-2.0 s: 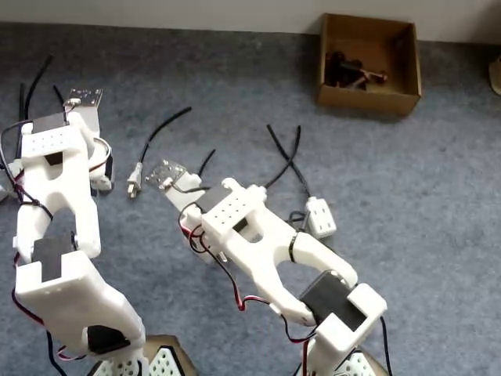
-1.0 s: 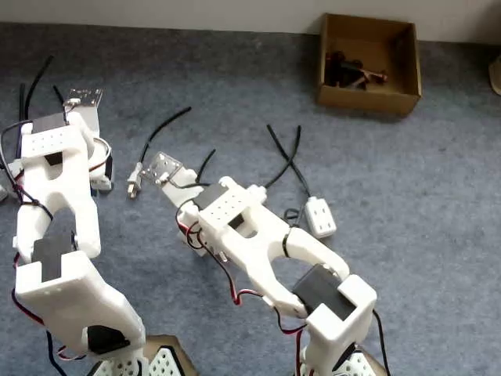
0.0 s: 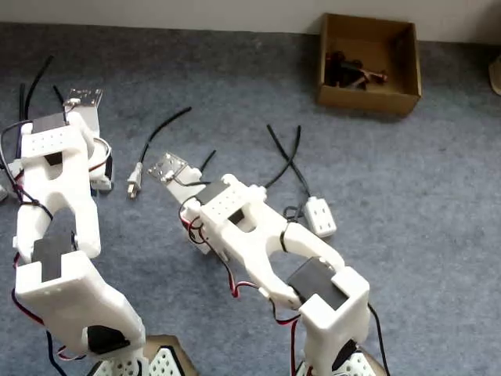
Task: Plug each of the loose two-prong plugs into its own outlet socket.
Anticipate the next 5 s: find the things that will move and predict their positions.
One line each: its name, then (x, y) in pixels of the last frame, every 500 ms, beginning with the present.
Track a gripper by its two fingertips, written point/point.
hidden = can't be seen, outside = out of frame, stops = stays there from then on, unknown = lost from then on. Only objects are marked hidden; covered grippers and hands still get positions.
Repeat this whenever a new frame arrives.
white two-prong plug with black cord: (200, 199) (200, 202) (200, 204) (200, 205) (200, 205) hidden hidden hidden (196, 159) (219, 150) (238, 146)
left gripper: (88, 184)/(97, 184) (85, 185)/(94, 185) (83, 186)/(92, 186) (83, 186)/(92, 186) (83, 186)/(92, 186) (83, 186)/(92, 186) (83, 186)/(92, 186) (82, 186)/(92, 186) (85, 186)/(94, 186) (92, 186)/(102, 186) (103, 186)/(112, 186)
right gripper: (198, 230)/(207, 222) (202, 232)/(210, 224) (204, 233)/(213, 225) (204, 233)/(213, 225) (201, 231)/(209, 224) (192, 225)/(200, 217) (191, 215)/(199, 207) (198, 207)/(207, 199) (207, 202)/(217, 194) (222, 201)/(233, 193) (234, 190)/(244, 182)

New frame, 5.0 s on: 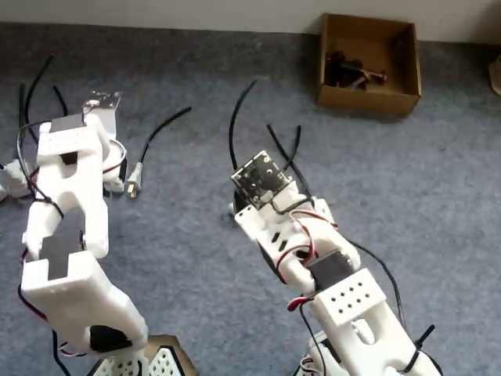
white two-prong plug with black cord: (238, 146) (237, 136) (240, 130) (248, 131) (256, 131) (257, 132) (246, 132) (235, 133) (228, 119) (216, 125) (220, 131)
left gripper: (103, 186)/(112, 186) (128, 184)/(136, 185) (148, 183)/(156, 186) (161, 185)/(169, 189) (175, 188)/(182, 191) (189, 188)/(195, 192) (202, 188)/(208, 192) (216, 187)/(221, 191) (221, 195)/(226, 200) (223, 199)/(227, 203) (212, 190)/(217, 194)
right gripper: (234, 190)/(244, 182) (228, 175)/(239, 168) (226, 165)/(238, 158) (230, 162)/(243, 156) (235, 159)/(248, 155) (234, 159)/(248, 155) (226, 163)/(239, 159) (218, 166)/(230, 162) (211, 155)/(224, 150) (201, 160)/(214, 155) (199, 161)/(213, 156)

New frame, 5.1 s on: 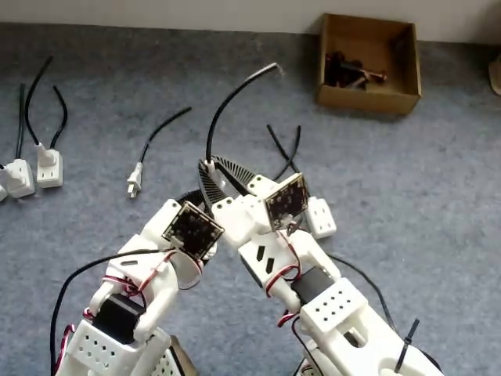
white two-prong plug with black cord: (222, 132) (250, 163) (253, 186) (261, 198) (271, 196) (271, 182) (270, 173) (268, 172) (265, 172) (257, 172) (258, 172)
left gripper: (209, 188)/(214, 192) (196, 175)/(201, 177) (181, 165)/(187, 166) (148, 161)/(153, 162) (106, 164)/(111, 164) (95, 168)/(101, 168) (89, 171)/(95, 170) stops
right gripper: (200, 161)/(213, 156) (201, 161)/(211, 157) (205, 174)/(215, 170) (216, 183)/(225, 180) (228, 189)/(238, 185) (231, 187)/(240, 183) (233, 188)/(242, 183) (236, 192)/(245, 187) (239, 196)/(248, 190) (233, 198)/(242, 193) (234, 199)/(243, 193)

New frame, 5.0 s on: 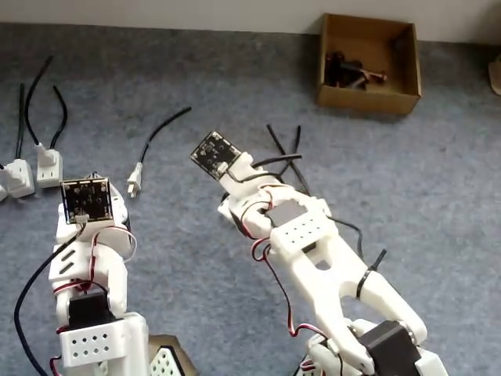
white two-prong plug with black cord: (258, 172) (260, 175) (265, 175) (266, 183) (266, 184) (267, 183) (261, 176) (264, 171) stops
left gripper: (92, 173)/(97, 172) (92, 173)/(97, 172) (92, 173)/(97, 172) (92, 173)/(97, 172) (92, 172)/(97, 172) (92, 174)/(98, 173) (92, 174)/(98, 173) (92, 174)/(98, 173) (92, 174)/(98, 173) (93, 175)/(99, 175) (99, 178)/(107, 179)
right gripper: (234, 199)/(243, 193) (236, 201)/(245, 195) (240, 201)/(249, 195) (240, 208)/(250, 202) (240, 210)/(249, 205) (240, 211)/(250, 205) (237, 205)/(247, 199) (244, 204)/(254, 198) (243, 212)/(253, 207) (241, 213)/(258, 206) (243, 213)/(270, 203)

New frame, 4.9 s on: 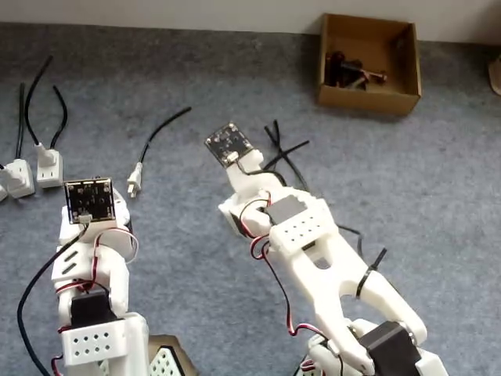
white two-prong plug with black cord: (265, 172) (265, 173) (265, 173) (265, 174) (265, 174) (265, 174) (258, 168) (255, 164) stops
white outlet socket with black cord: (260, 190) (260, 190) (260, 190) (260, 190) (260, 190) (260, 190) (260, 190) (260, 188) (256, 185) (251, 182) (251, 180)
left gripper: (94, 177)/(99, 176) (117, 181)/(139, 187) (141, 184)/(178, 199) (169, 190)/(217, 213) (212, 198)/(252, 230) (235, 200)/(276, 226) (238, 200)/(277, 216) (238, 202)/(267, 215) (234, 199)/(259, 212) (229, 195)/(251, 209) (229, 193)/(251, 208)
right gripper: (239, 211)/(263, 202) (258, 217)/(298, 207) (278, 223)/(333, 211) (297, 232)/(364, 220) (308, 239)/(375, 233) (314, 238)/(381, 235) stops

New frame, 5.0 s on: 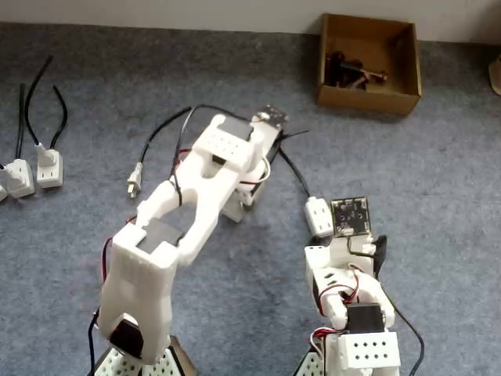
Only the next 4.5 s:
white two-prong plug with black cord: (255, 161) (230, 140) (157, 95) (119, 94) (91, 106) (80, 111) stops
white outlet socket with black cord: (251, 180) (228, 161) (159, 123) (123, 122) (98, 132) (88, 136) stops
left gripper: (229, 193)/(251, 208) (207, 177)/(230, 187) (144, 147)/(168, 149) (110, 146)/(135, 145) (86, 153)/(111, 150) (73, 155)/(103, 150) (70, 154)/(101, 146) (68, 166)/(105, 159) (74, 187)/(116, 182) (81, 210)/(128, 208)
right gripper: (315, 237)/(383, 236) (315, 237)/(383, 236) (316, 232)/(384, 231) (317, 230)/(385, 229) (318, 228)/(386, 228) (318, 227)/(387, 227) (318, 227)/(387, 227) (318, 227)/(387, 227) (327, 227)/(395, 232) (337, 227)/(406, 238)

